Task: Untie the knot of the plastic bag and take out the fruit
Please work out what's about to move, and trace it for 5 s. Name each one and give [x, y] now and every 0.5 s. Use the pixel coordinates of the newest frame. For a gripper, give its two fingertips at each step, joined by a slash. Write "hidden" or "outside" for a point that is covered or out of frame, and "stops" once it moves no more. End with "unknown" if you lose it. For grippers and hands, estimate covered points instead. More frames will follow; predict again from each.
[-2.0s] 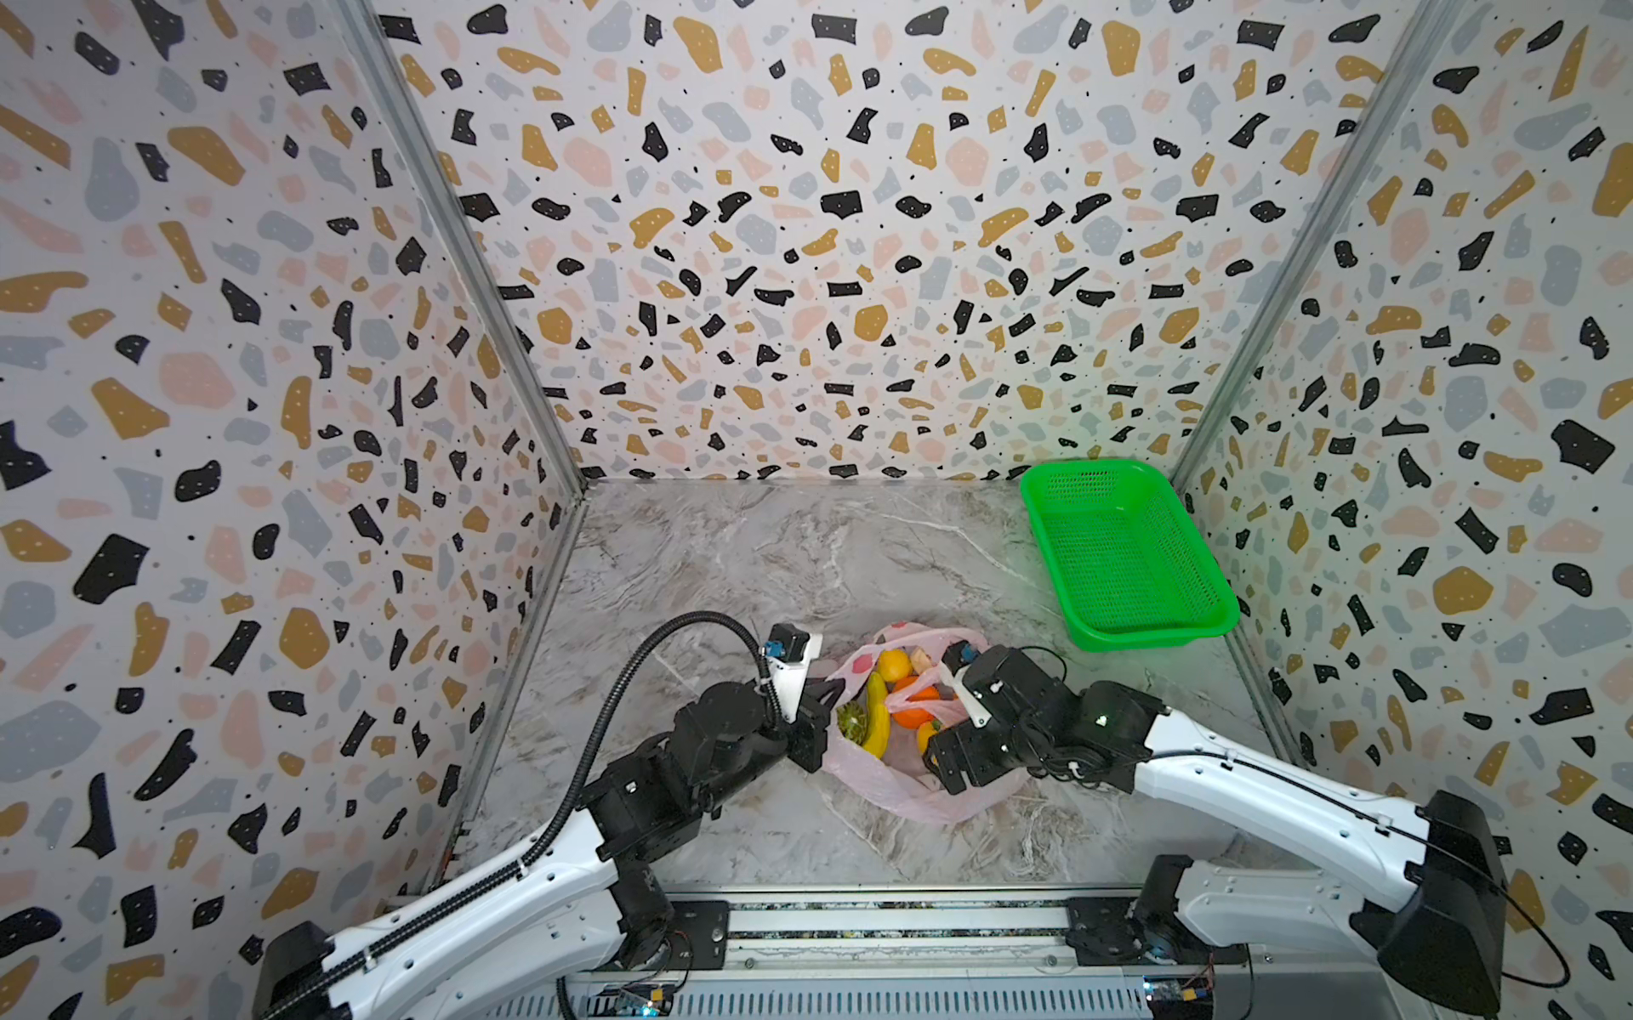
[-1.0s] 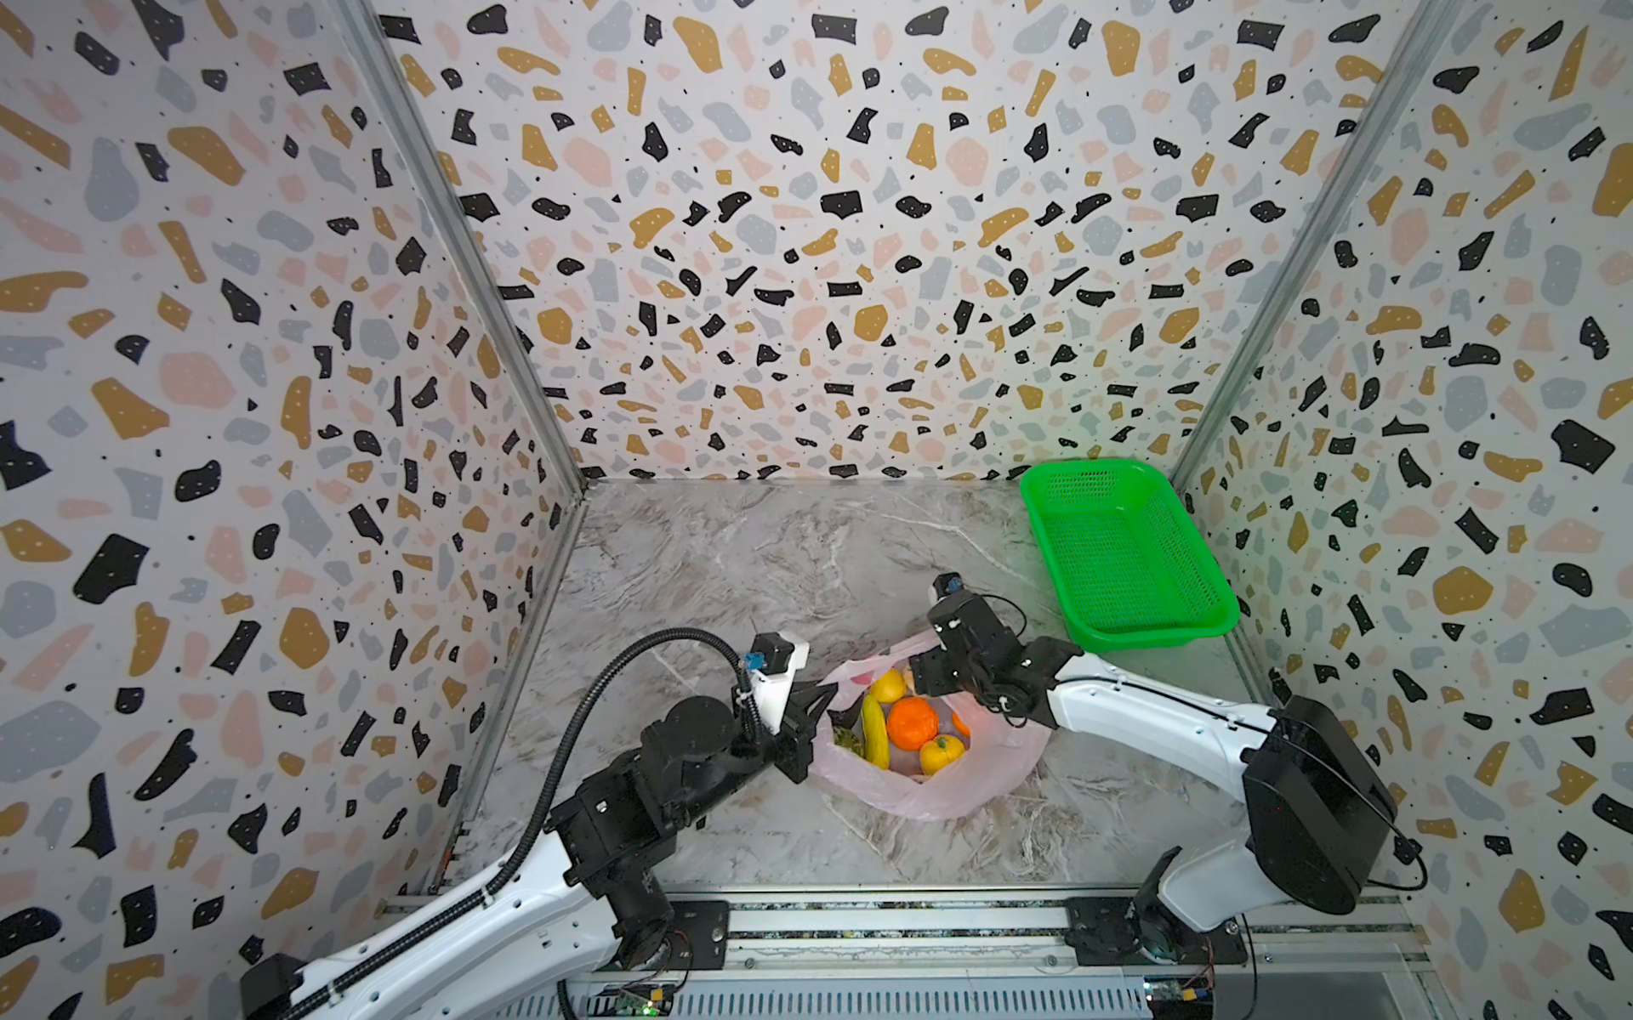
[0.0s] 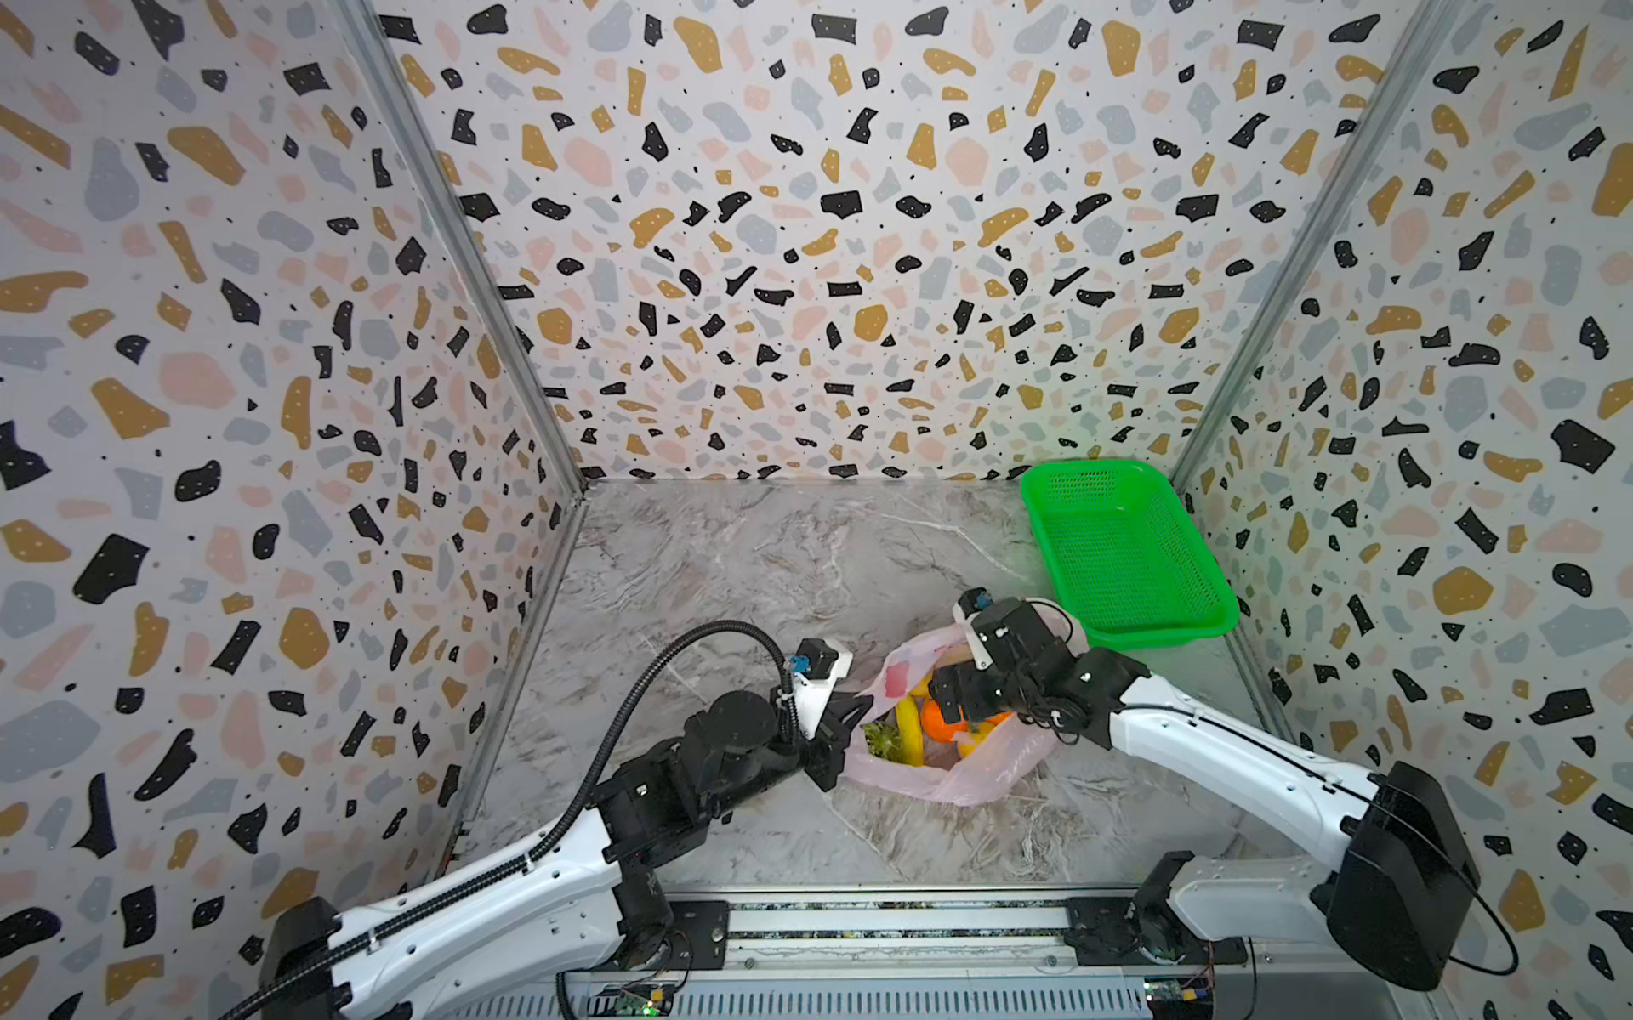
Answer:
pink plastic bag: [954, 714] [954, 724] [936, 713] [898, 679] [903, 722] [905, 734] [904, 734] [903, 734] [917, 713] [927, 706] [937, 702]
green bumpy fruit: [883, 737] [878, 753] hidden hidden hidden hidden hidden [834, 739] [844, 726] [859, 716] [860, 714]
yellow-red peach: [975, 739] hidden hidden hidden hidden hidden hidden [893, 762] [910, 738] [934, 729] [937, 733]
yellow banana: [908, 729] [902, 747] [884, 738] [855, 704] [854, 721] [854, 732] [853, 737] [852, 743] [869, 723] [891, 712] [896, 711]
large orange: [942, 717] [935, 723] [913, 704] [871, 678] [881, 700] [885, 709] [885, 712] [885, 716] [899, 691] [924, 681] hidden
small orange: [990, 714] [995, 714] [964, 693] hidden hidden hidden hidden hidden [959, 683] [978, 683] hidden
beige round fruit: hidden hidden [923, 653] [872, 632] hidden hidden hidden hidden [919, 648] hidden hidden
small yellow lemon: [926, 688] [928, 687] [901, 669] [847, 654] [857, 675] hidden hidden hidden [882, 667] [904, 656] hidden
left gripper: [855, 734]/[850, 745] [852, 752]/[846, 762] [853, 750]/[848, 760] [837, 732]/[832, 742] [836, 742]/[831, 752] [832, 746]/[827, 756] [826, 748]/[821, 758] [820, 749]/[815, 760] [830, 744]/[825, 754] [838, 740]/[833, 750] [841, 737]/[836, 748]
right gripper: [949, 722]/[931, 683] [938, 787]/[920, 750] [913, 808]/[891, 772] [897, 754]/[875, 728] [906, 828]/[889, 798] [893, 810]/[879, 778] [875, 761]/[861, 727] [856, 711]/[843, 676] [916, 657]/[908, 635] [938, 658]/[928, 632] [896, 730]/[878, 693]

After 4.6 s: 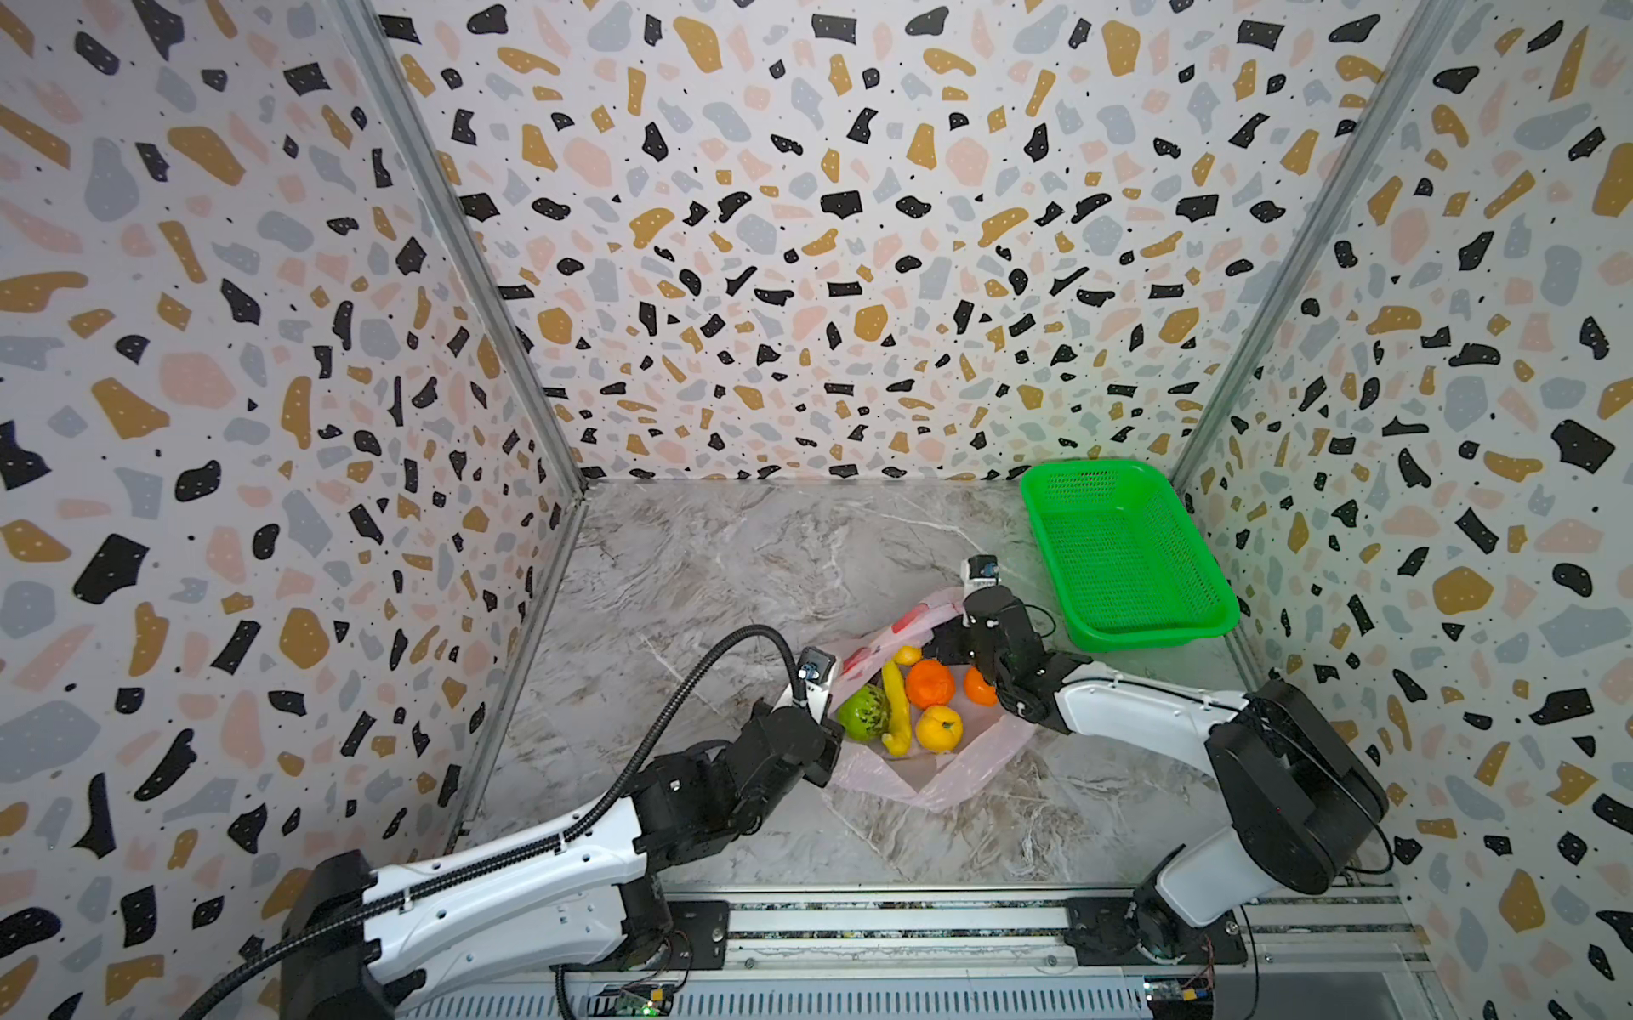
green bumpy fruit: [862, 714] [860, 714] [850, 729] hidden hidden hidden [870, 711] [896, 696] [980, 634] [1065, 571] [1093, 573]
right gripper: [939, 660]/[929, 632] [885, 747]/[865, 709] [867, 806]/[845, 762] [859, 785]/[837, 745] [850, 765]/[829, 727] [847, 750]/[829, 717] [860, 745]/[840, 711] [901, 750]/[875, 711] [978, 673]/[959, 637] [1056, 597]/[1042, 563] [1083, 582]/[1071, 549]

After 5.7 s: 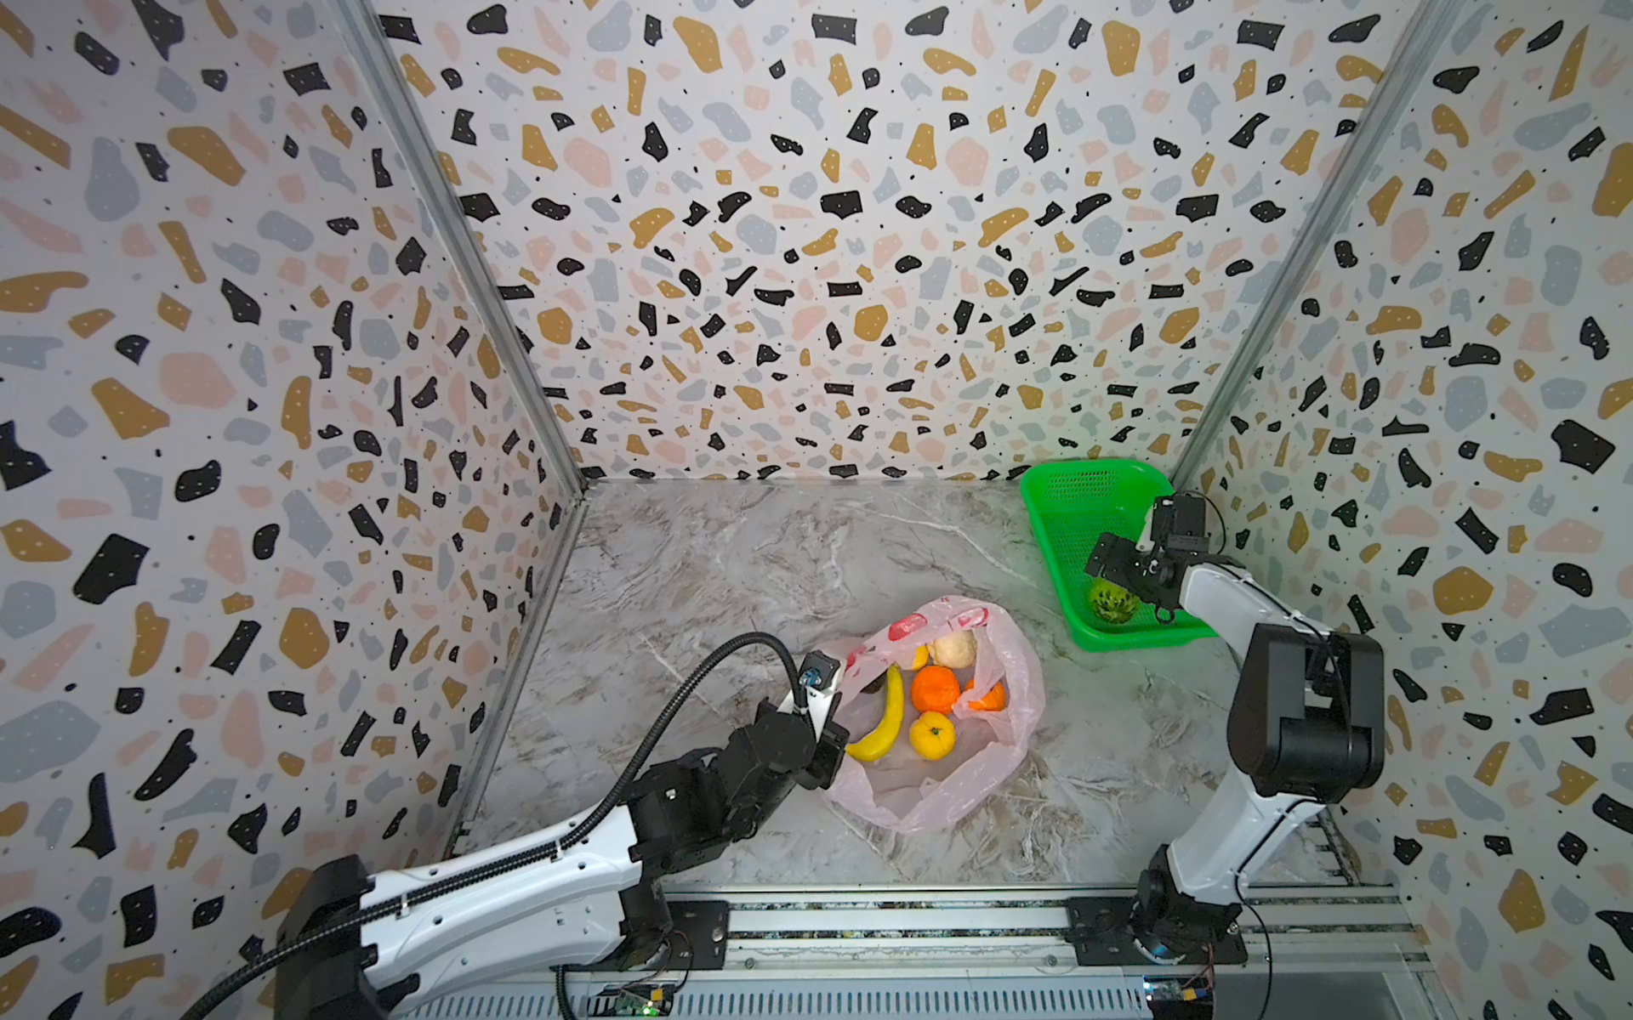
green bumpy fruit: [1113, 599] hidden [1156, 594] stops
yellow-red peach: [931, 734] [931, 734] [931, 734] [931, 734] [931, 734] hidden hidden hidden hidden hidden [1100, 569]
right gripper: [1102, 584]/[1092, 551] [1049, 589]/[1041, 551] [957, 706]/[929, 668] [937, 777]/[914, 739] [942, 790]/[922, 749] [922, 770]/[902, 729] [917, 770]/[899, 729] [920, 768]/[902, 731] [971, 717]/[955, 682] [1033, 653]/[1020, 619] [1095, 589]/[1084, 556]

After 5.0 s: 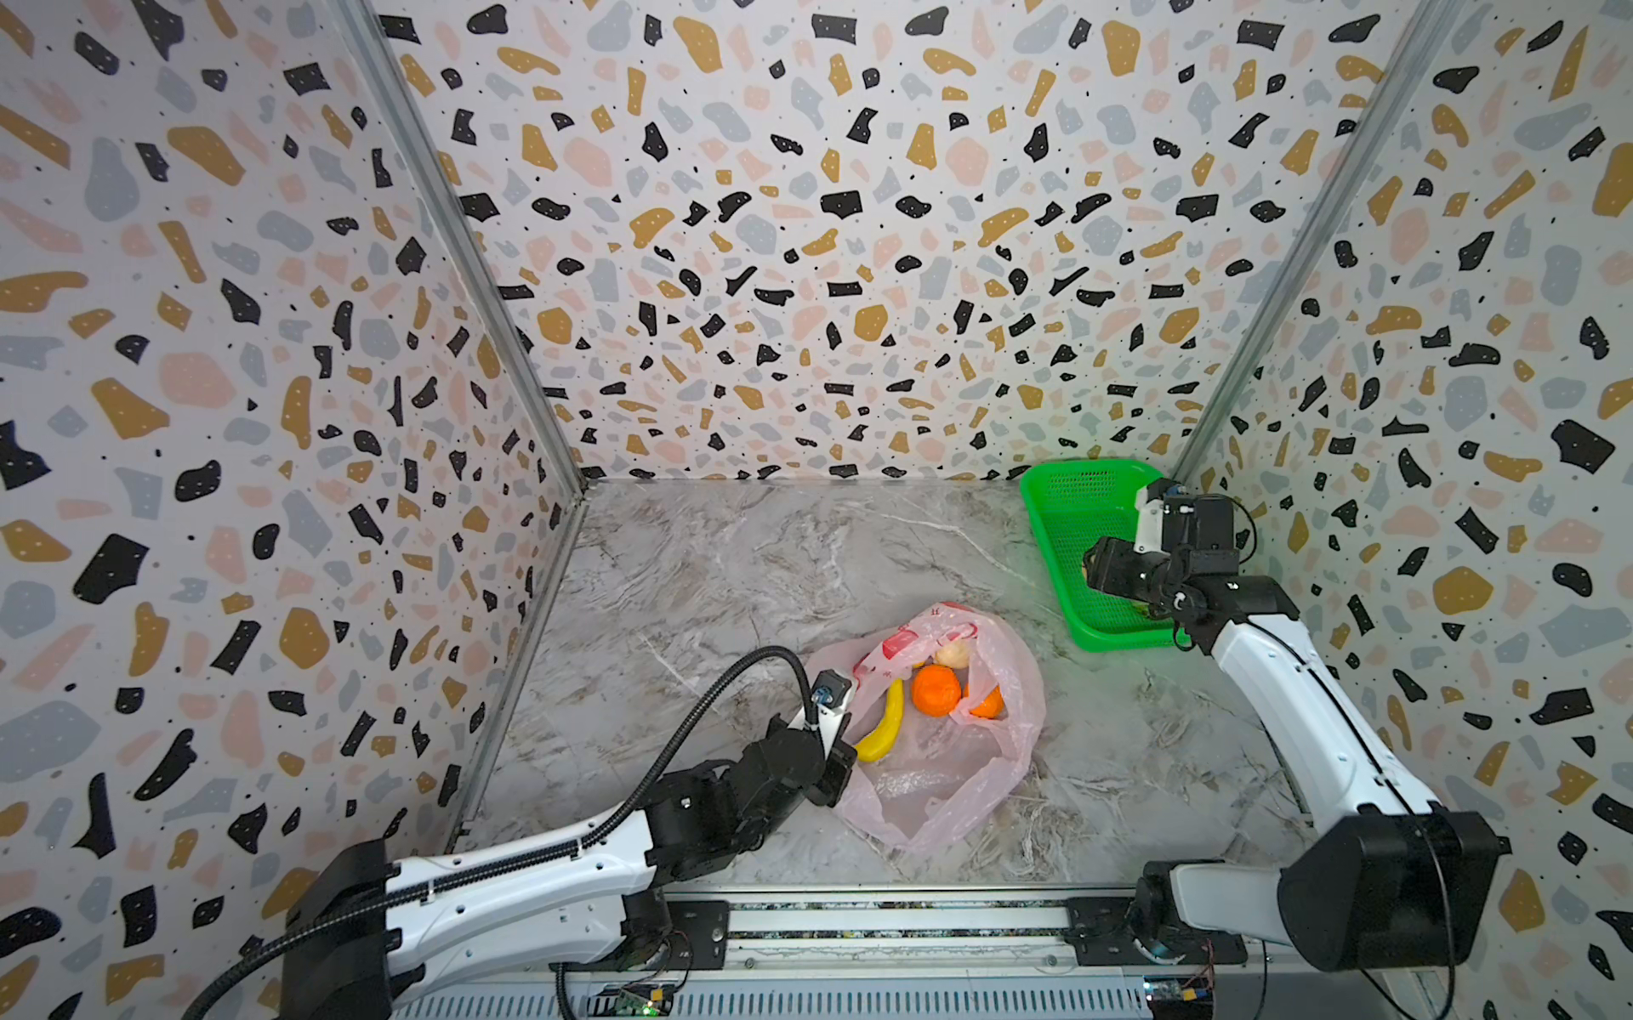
right gripper: [1095, 589]/[1084, 556] [1090, 595]/[1081, 564] [1087, 596]/[1079, 564] [1061, 596]/[1052, 561] [986, 655]/[969, 615] [916, 733]/[894, 690] [891, 742]/[874, 699] [887, 741]/[872, 700] [883, 739]/[870, 701] [904, 733]/[887, 697] [885, 760]/[870, 722]

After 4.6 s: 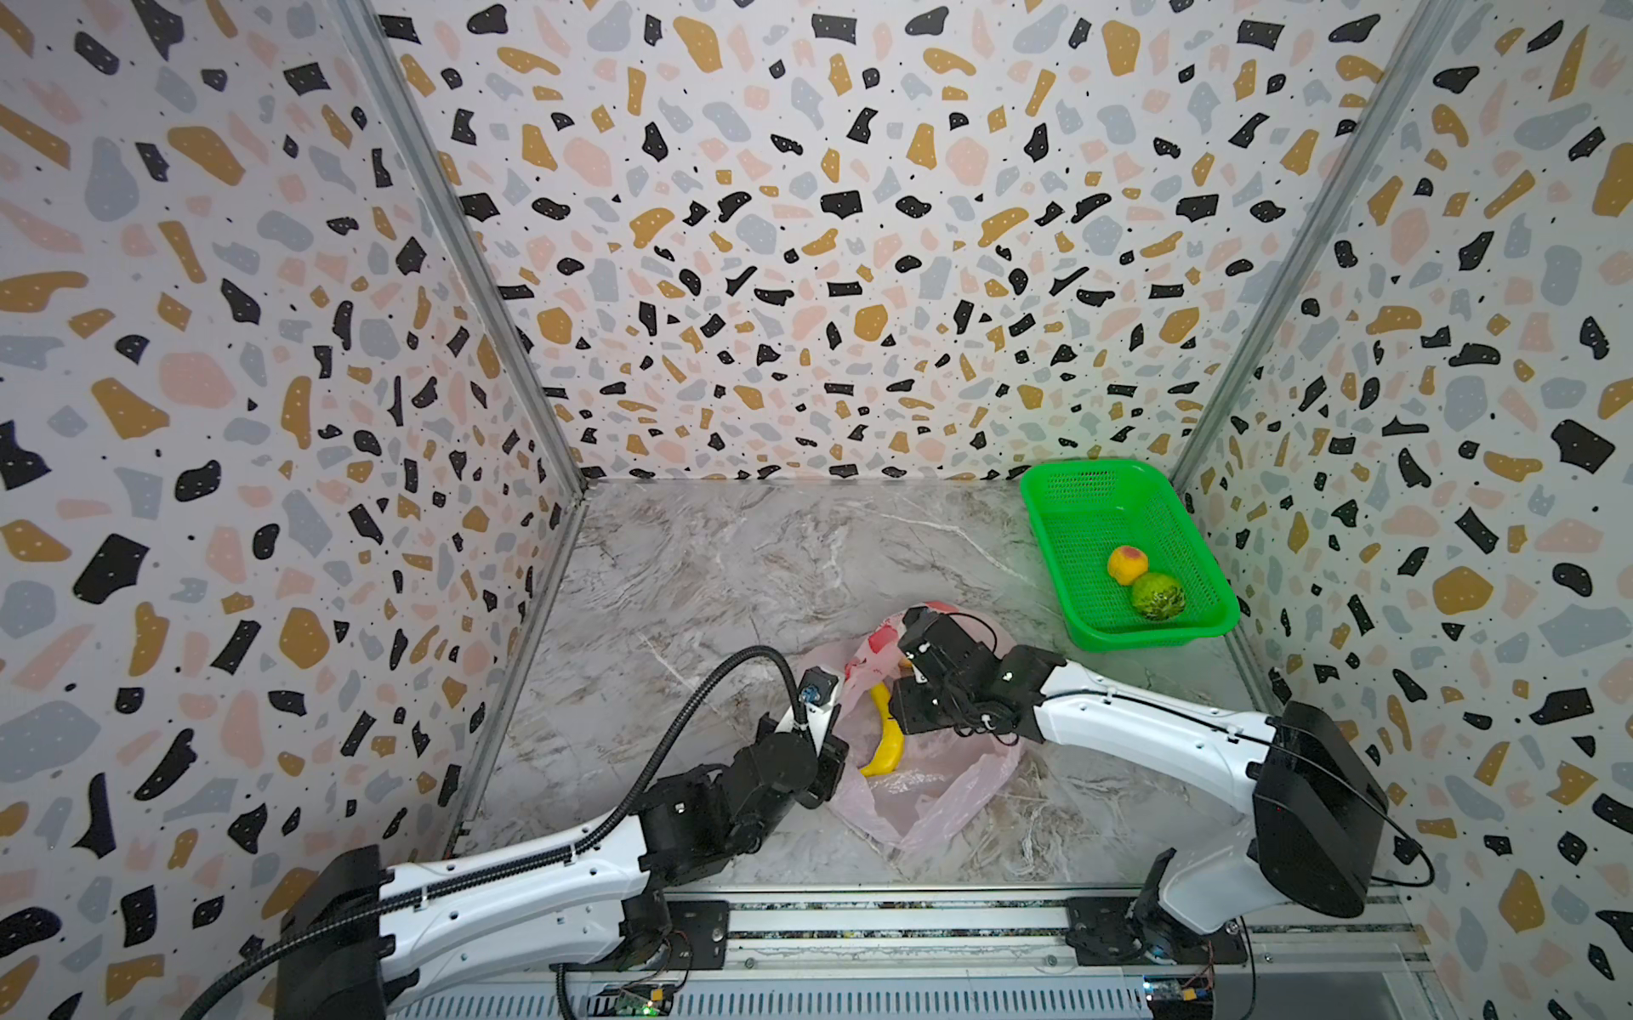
yellow banana: [885, 729] [886, 735] [895, 734] [914, 715] [959, 641] [1075, 559] [1091, 566] [1084, 584] stops
right gripper: [908, 732]/[890, 696] [887, 758]/[872, 721] [900, 749]/[884, 719] [931, 742]/[915, 711] [980, 676]/[962, 645] [1084, 592]/[1075, 565] [1105, 581]/[1097, 551] [1096, 583]/[1087, 547] [1049, 576]/[1038, 541] [976, 657]/[958, 618] [916, 732]/[898, 688]

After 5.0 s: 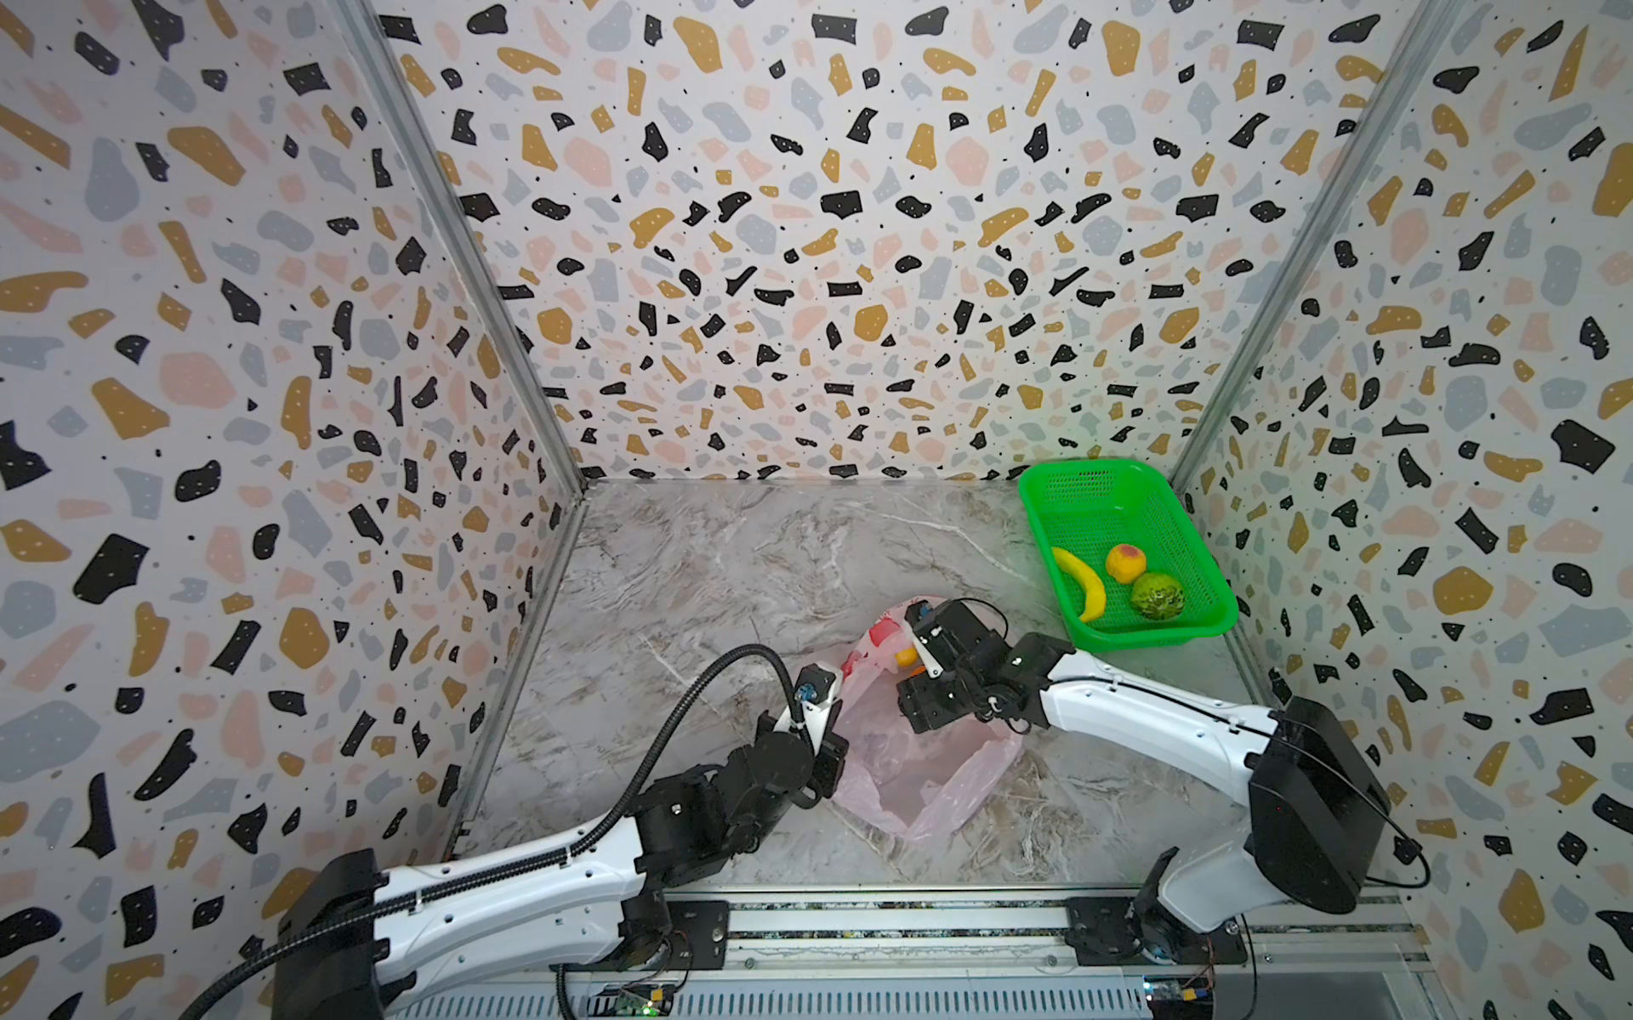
large orange: [929, 688] [930, 693] [929, 693] [926, 686] [946, 648] [1004, 572] [1100, 548] [1103, 591] [1100, 614] stops
right gripper: [916, 732]/[898, 688] [911, 722]/[893, 681] [911, 718]/[895, 678] [922, 718]/[906, 679] [951, 683]/[930, 643] [1007, 609]/[984, 572] [1090, 569]/[1079, 541] [1099, 586]/[1091, 553] [1088, 576]/[1080, 540] [1026, 613]/[1009, 578] [954, 691]/[924, 653]

